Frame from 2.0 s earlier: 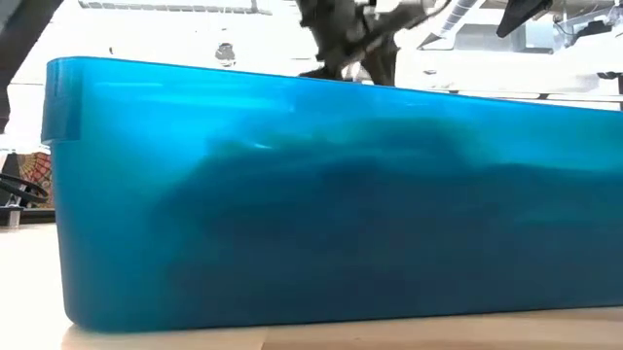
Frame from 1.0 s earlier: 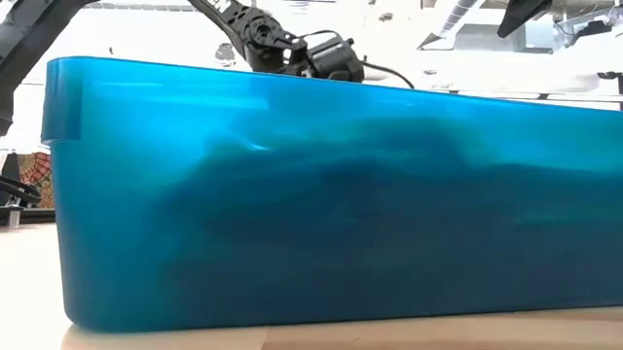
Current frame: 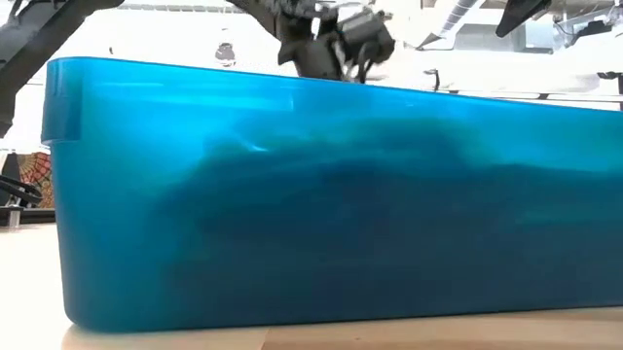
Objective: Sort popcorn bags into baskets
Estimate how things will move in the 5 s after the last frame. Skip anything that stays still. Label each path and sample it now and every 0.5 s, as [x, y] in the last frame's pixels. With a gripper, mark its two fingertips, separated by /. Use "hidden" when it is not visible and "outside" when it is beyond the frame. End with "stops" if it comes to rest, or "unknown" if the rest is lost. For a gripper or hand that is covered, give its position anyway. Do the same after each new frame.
red popcorn bag: hidden [428, 122] [454, 62] [489, 66] [516, 86] hidden hidden hidden hidden hidden hidden
left gripper: [355, 153]/[367, 148] [384, 80]/[394, 77] [395, 44]/[407, 39] [410, 73]/[422, 68] [421, 107]/[433, 101] outside outside outside [109, 37]/[99, 1] [107, 46]/[95, 11] [77, 72]/[72, 41]
right gripper: [501, 38]/[495, 33] [503, 35]/[497, 30] [510, 26]/[504, 21] [514, 23]/[508, 18] [515, 22]/[509, 17] outside outside outside [436, 2]/[434, 0] [444, 23]/[446, 12] [460, 80]/[462, 67]

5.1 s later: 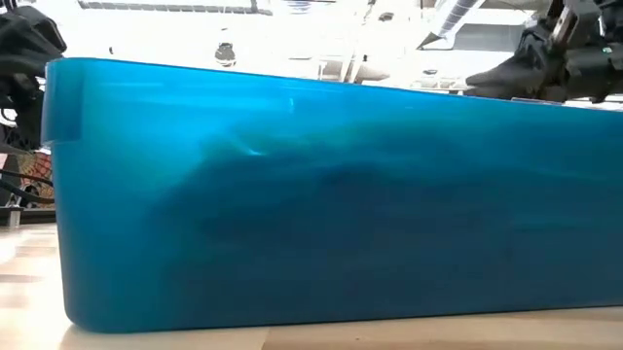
left gripper: [70, 78]/[66, 48] outside outside [90, 76]/[82, 61] [106, 81]/[100, 64] [114, 81]/[110, 61] [115, 79]/[112, 60] [110, 67]/[111, 54] [107, 60]/[109, 50] stops
right gripper: [463, 93]/[465, 80] [473, 66]/[479, 51] [483, 38]/[493, 22] [475, 34]/[484, 19] [493, 12]/[498, 5] [513, 35]/[519, 22] [517, 61]/[526, 44] [518, 68]/[528, 52] stops

